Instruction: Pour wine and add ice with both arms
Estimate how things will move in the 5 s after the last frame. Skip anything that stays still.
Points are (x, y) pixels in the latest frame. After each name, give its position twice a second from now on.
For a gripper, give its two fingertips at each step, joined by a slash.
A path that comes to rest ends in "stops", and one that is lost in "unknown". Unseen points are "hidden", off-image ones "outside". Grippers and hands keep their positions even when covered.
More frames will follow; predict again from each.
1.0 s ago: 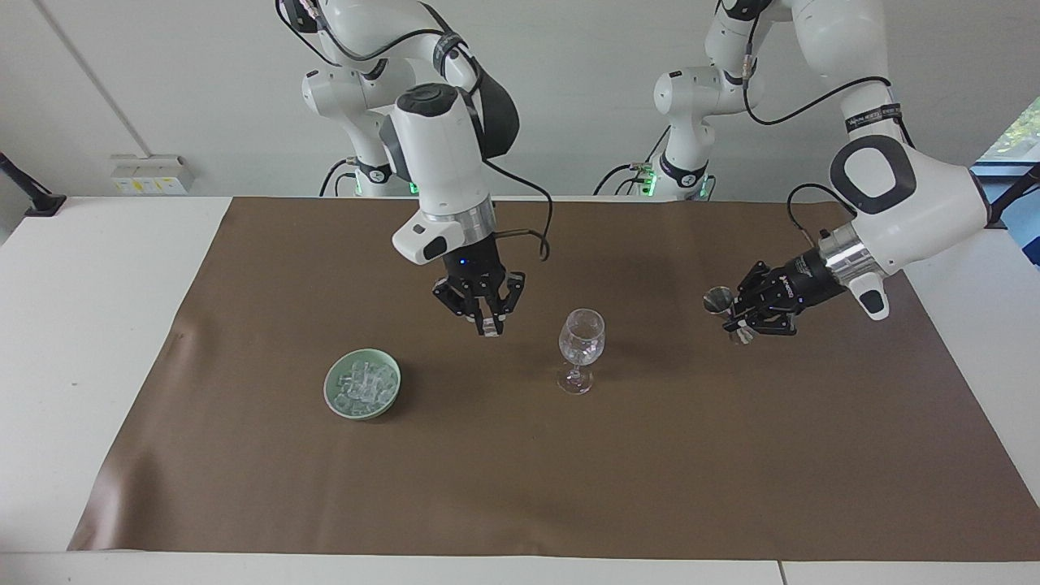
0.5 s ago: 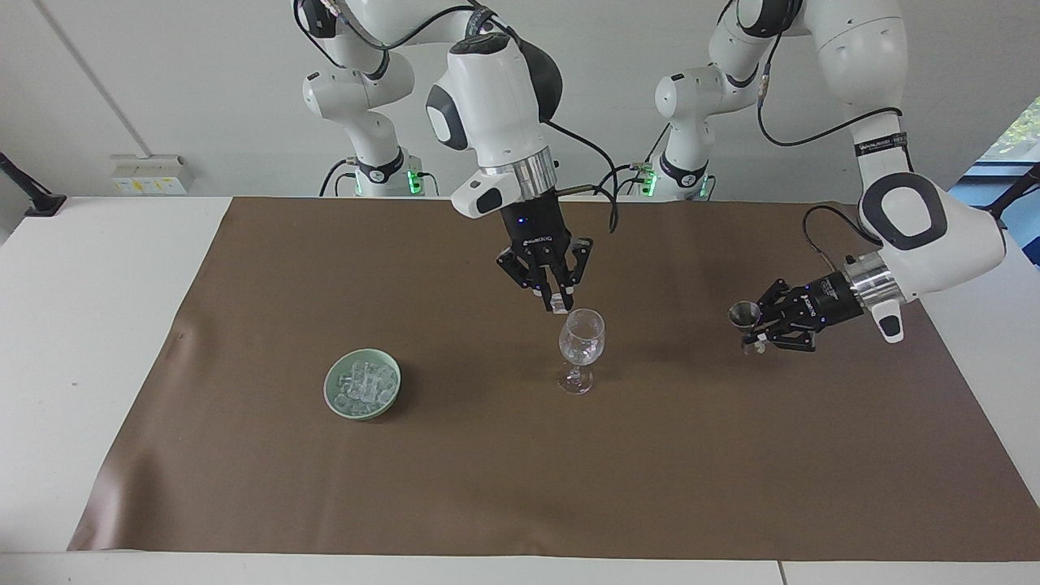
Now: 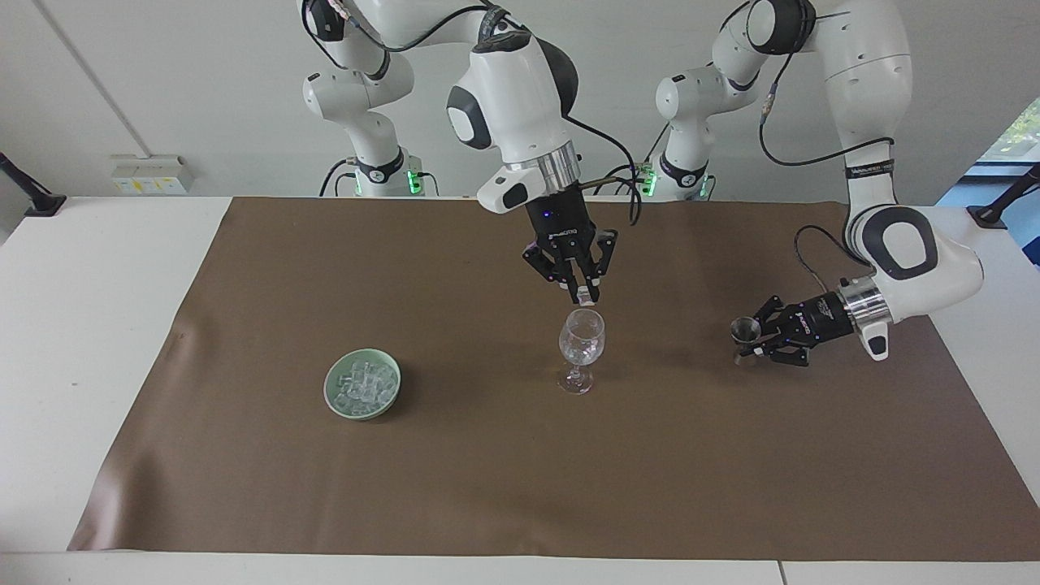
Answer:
clear ice cube: (585, 297) (584, 305) (584, 314) (585, 323) (585, 323) (585, 323) (585, 323) (585, 323) (584, 334) (582, 348) (582, 348)
metal jigger: (746, 340) (757, 344) (763, 347) stops
robot's left gripper: (743, 354)/(739, 344) (754, 360)/(749, 350) (760, 364)/(755, 355) (758, 364)/(753, 355) (758, 364)/(753, 355) (759, 365)/(753, 356) (758, 366)/(752, 357) (762, 370)/(751, 352) (778, 379)/(754, 339) (794, 373)/(773, 334) (825, 369)/(808, 332)
robot's right gripper: (580, 300)/(595, 299) (580, 306)/(595, 305) (579, 317)/(593, 316) (582, 326)/(596, 326) (582, 326)/(596, 326) (582, 326)/(596, 326) (582, 326)/(596, 326) (581, 326)/(596, 326) (581, 326)/(597, 326) (581, 326)/(597, 325) (558, 307)/(577, 306)

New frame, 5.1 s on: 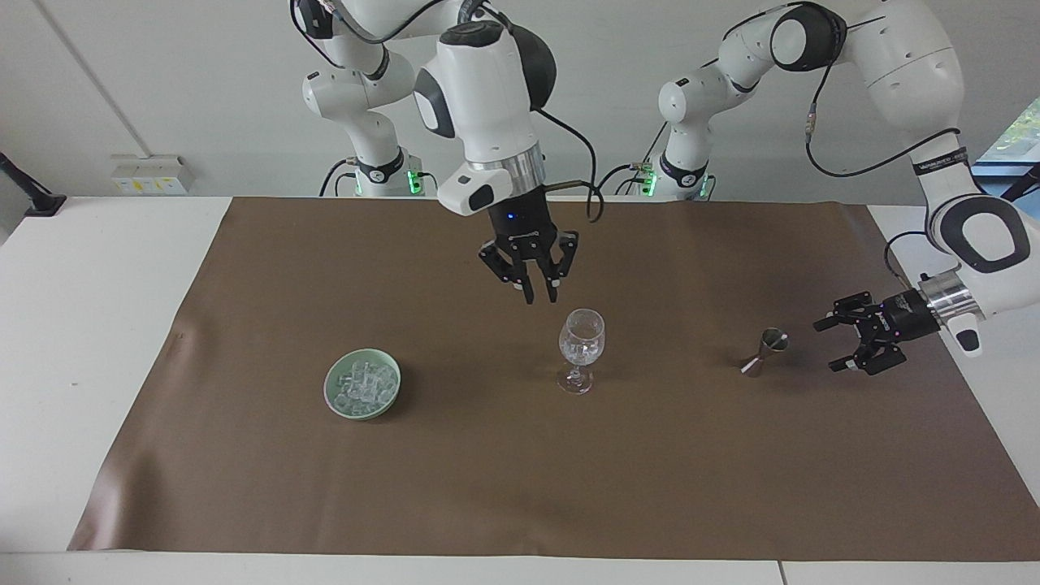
robot's left gripper: (833, 367)/(818, 330) (849, 351)/(846, 322) (859, 325)/(866, 302) (848, 301)/(866, 281) (816, 283)/(854, 269) (796, 273)/(848, 269) (800, 231)/(854, 228) (805, 209)/(861, 206) stops
robot's right gripper: (535, 301)/(556, 299) (399, 239)/(427, 235) (349, 211)/(379, 207) (287, 214)/(321, 209) (275, 212)/(331, 203) (232, 209)/(290, 205) (210, 204)/(270, 200) (201, 197)/(261, 192) (205, 183)/(266, 177) stops

